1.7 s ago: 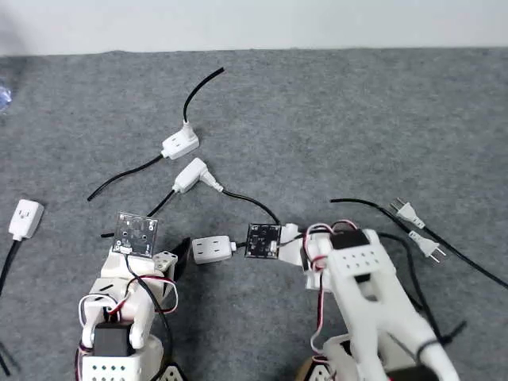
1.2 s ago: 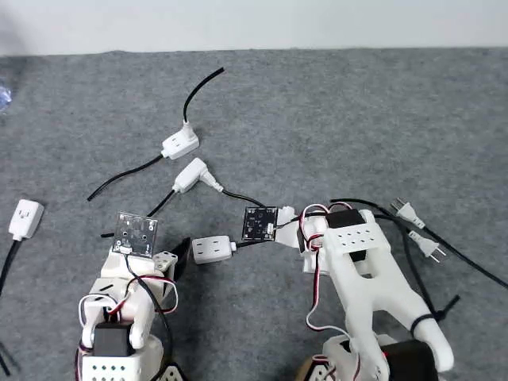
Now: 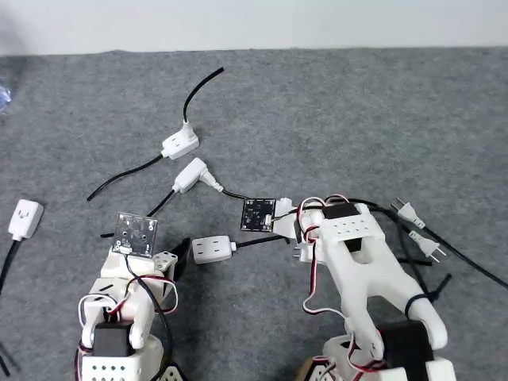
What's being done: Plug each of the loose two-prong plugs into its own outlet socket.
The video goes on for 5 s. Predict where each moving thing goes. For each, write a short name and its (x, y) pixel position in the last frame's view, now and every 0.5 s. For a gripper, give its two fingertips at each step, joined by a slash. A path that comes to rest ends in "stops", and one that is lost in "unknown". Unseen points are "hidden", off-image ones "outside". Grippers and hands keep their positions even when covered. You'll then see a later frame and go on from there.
left gripper: (183, 240)/(190, 238) (183, 240)/(190, 238) (183, 240)/(190, 238) (183, 240)/(190, 238) (183, 240)/(190, 238) (183, 240)/(190, 238) (183, 240)/(190, 238) (188, 232)/(213, 241) (197, 229)/(236, 248) (209, 233)/(251, 256) (208, 233)/(253, 254)
right gripper: (314, 261)/(315, 245) (315, 261)/(316, 245) (316, 261)/(318, 245) (316, 262)/(318, 246) (315, 263)/(316, 247) (316, 264)/(316, 248) (315, 263)/(316, 247) (301, 261)/(303, 245) (286, 260)/(289, 244) (276, 260)/(281, 245) (275, 259)/(280, 244)

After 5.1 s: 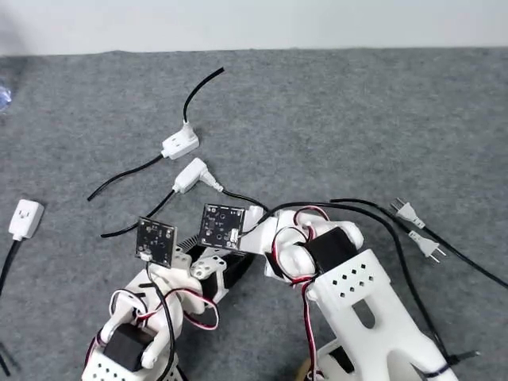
left gripper: (209, 233)/(254, 254) (209, 234)/(255, 255) (209, 234)/(255, 257) (209, 232)/(253, 257) (197, 225)/(239, 249) (178, 213)/(217, 237) (89, 260)/(123, 240) (46, 275)/(73, 248) stops
right gripper: (275, 259)/(279, 244) (271, 259)/(276, 244) (272, 262)/(277, 247) (273, 264)/(278, 249) (271, 262)/(276, 246) (268, 256)/(272, 240) (217, 237)/(218, 221) (202, 251)/(201, 235) (200, 252)/(199, 236) stops

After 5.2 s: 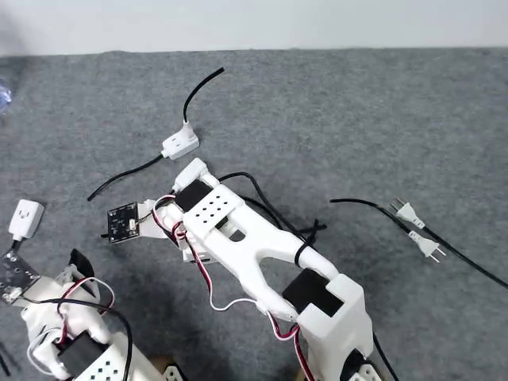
left gripper: (46, 275)/(73, 248) (46, 275)/(73, 248) (62, 262)/(93, 242) (172, 241)/(190, 261) (195, 250)/(198, 281) (182, 244)/(191, 282) (186, 233)/(202, 276) (200, 233)/(211, 269) (204, 234)/(211, 266) (204, 228)/(211, 263) (201, 229)/(207, 264)
right gripper: (201, 255)/(200, 240) (194, 254)/(194, 233) (213, 194)/(229, 176) (333, 195)/(352, 185) (332, 226)/(349, 220) (331, 229)/(347, 222) (331, 230)/(347, 223) (330, 232)/(346, 225) (326, 235)/(342, 227) stops

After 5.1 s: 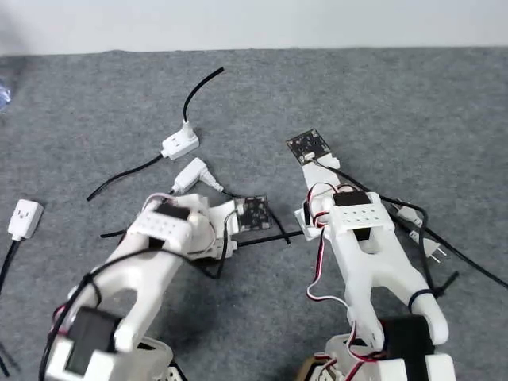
white outlet socket with black cord: (214, 250) (213, 248) (167, 200) (132, 163) (139, 171) (145, 179) stops
white socket with inserted plug: (180, 142) (180, 142) (179, 140) (178, 138) (174, 133) (170, 128) stops
white outlet socket with black cord: (25, 220) (25, 220) (25, 220) (25, 220) (25, 220) (25, 220) (36, 223) (49, 228) (136, 270) (213, 281) (214, 283)
left gripper: (200, 230)/(206, 264) (203, 237)/(206, 261) (156, 191)/(165, 214) (110, 159)/(124, 180) (65, 183)/(84, 204) (20, 206)/(44, 229) (23, 215)/(45, 237) (39, 219)/(56, 241) (131, 259)/(141, 286) (202, 269)/(209, 296) (206, 271)/(211, 301)

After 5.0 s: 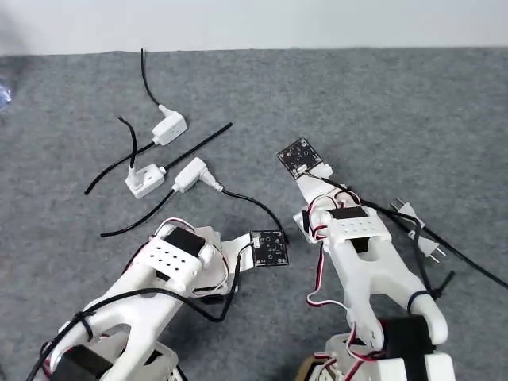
white outlet socket with black cord: (214, 283) (217, 283) (217, 283) (216, 282) (212, 274) (212, 255) (212, 247) (211, 247) (211, 248) (210, 249) (214, 257)
left gripper: (206, 271)/(211, 301) (204, 269)/(211, 308) (203, 270)/(211, 314) (202, 271)/(208, 310) (205, 264)/(215, 298) (194, 238)/(204, 266) (195, 230)/(204, 258) (202, 233)/(211, 263) (203, 235)/(213, 264) (204, 236)/(214, 265) (210, 243)/(211, 272)

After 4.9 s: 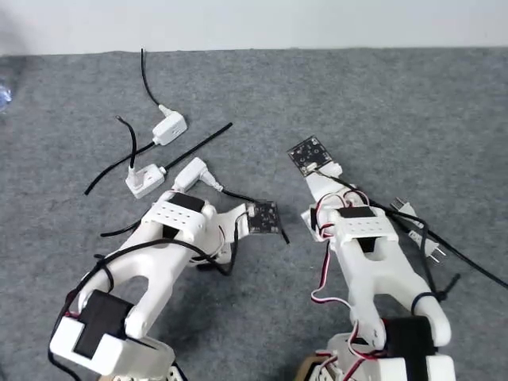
white outlet socket with black cord: (210, 254) (228, 267) (232, 262) (233, 261) stops
white two-prong plug with black cord: (425, 245) (425, 245) (425, 245) (425, 245) (425, 245) (425, 245) (425, 245) (424, 244) (422, 239) (406, 240) (365, 248)
white two-prong plug with black cord: (409, 214) (409, 214) (409, 214) (409, 214) (409, 214) (409, 214) (409, 214) (409, 214) (408, 213) (391, 216) (353, 229)
left gripper: (206, 240)/(209, 269) (226, 252)/(221, 283) (229, 248)/(227, 278) (215, 243)/(219, 260) (201, 239)/(210, 243) (194, 239)/(204, 238) (192, 241)/(200, 241) (194, 243)/(201, 243) (198, 246)/(205, 246) stops
right gripper: (329, 238)/(344, 228) (334, 237)/(349, 227) (334, 237)/(349, 227) (338, 237)/(354, 227) (343, 237)/(358, 226) (366, 234)/(384, 221) (402, 230)/(424, 213) (401, 227)/(418, 211) (403, 222)/(414, 209) (387, 225)/(397, 212) (347, 238)/(356, 225)

